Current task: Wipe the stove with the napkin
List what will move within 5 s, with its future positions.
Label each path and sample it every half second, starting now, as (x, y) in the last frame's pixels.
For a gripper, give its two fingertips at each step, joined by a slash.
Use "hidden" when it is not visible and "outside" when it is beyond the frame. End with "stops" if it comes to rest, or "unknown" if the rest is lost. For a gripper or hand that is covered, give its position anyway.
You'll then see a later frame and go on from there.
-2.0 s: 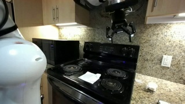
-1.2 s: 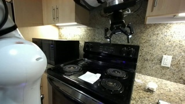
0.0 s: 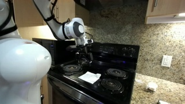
white paper napkin: (90, 77) (90, 77) (90, 77) (89, 77) (88, 77) (90, 75) (93, 74) (98, 72) (100, 71) (99, 72) (94, 72)
gripper: (90, 66)/(82, 65) (89, 69)/(81, 68) (95, 73)/(86, 72) (95, 79)/(88, 77) (93, 79)/(90, 77) (93, 76)/(93, 76) (96, 75)/(95, 75) (101, 71)/(101, 71) (105, 71)/(105, 71) (105, 72)/(104, 72) (99, 74)/(98, 74)

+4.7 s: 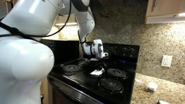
white paper napkin: (97, 72) (92, 72) (90, 70) (89, 68) (90, 67) (90, 67) (90, 67) (90, 67) (90, 67) (90, 67) (89, 66)
gripper: (103, 73)/(102, 73) (95, 74)/(95, 74) (93, 72)/(93, 72) (89, 68)/(89, 68) (93, 63)/(92, 63) (91, 63)/(86, 62) (94, 69)/(88, 68) (95, 67)/(88, 66) (94, 68)/(89, 67) (92, 67)/(90, 66) (89, 67)/(89, 66)

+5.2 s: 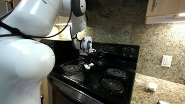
white paper napkin: (88, 66) (85, 65) (81, 64) (79, 63) (79, 62) (79, 61) (81, 60) (86, 60) (89, 61) (93, 62) (97, 64)
gripper: (89, 66)/(88, 66) (83, 66)/(83, 66) (79, 65)/(79, 65) (76, 64)/(75, 64) (74, 63)/(74, 63) (78, 62)/(77, 62) (81, 60)/(81, 61) (88, 60)/(87, 60) (91, 61)/(91, 61) (96, 62)/(95, 62) (100, 64)/(99, 64)

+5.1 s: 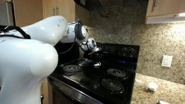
white paper napkin: (97, 64) (96, 65) (94, 66) (93, 66) (92, 66) (92, 66) (92, 66) (91, 65) (91, 64) (92, 63) (94, 63)
gripper: (100, 64)/(99, 65) (98, 66)/(97, 66) (94, 67)/(93, 67) (93, 67)/(93, 67) (92, 67)/(92, 67) (92, 67)/(92, 67) (92, 67)/(92, 67) (92, 66)/(91, 66) (92, 64)/(91, 64) (92, 63)/(92, 63) (95, 63)/(94, 63)

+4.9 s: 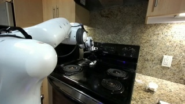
white paper napkin: (93, 63) (98, 64) (104, 66) (109, 67) (107, 67) (102, 66) (96, 65) (90, 64) (90, 65) (92, 67) (97, 70)
gripper: (94, 63)/(94, 63) (100, 64)/(99, 64) (106, 66)/(106, 66) (112, 68)/(111, 68) (110, 68)/(109, 68) (102, 68)/(101, 68) (94, 66)/(94, 66) (90, 65)/(89, 65) (90, 66)/(89, 66) (92, 68)/(92, 68) (99, 71)/(99, 71)

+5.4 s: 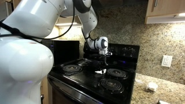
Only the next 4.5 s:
white paper napkin: (101, 72) (94, 71) (87, 70) (86, 69) (91, 71) (101, 74) (111, 77) (120, 79) (126, 78) (128, 75)
gripper: (103, 73)/(102, 73) (96, 73)/(95, 73) (87, 71)/(86, 71) (86, 70)/(85, 70) (92, 72)/(92, 72) (103, 75)/(102, 75) (114, 79)/(113, 79) (124, 83)/(123, 83) (131, 81)/(130, 81) (132, 76)/(131, 76)

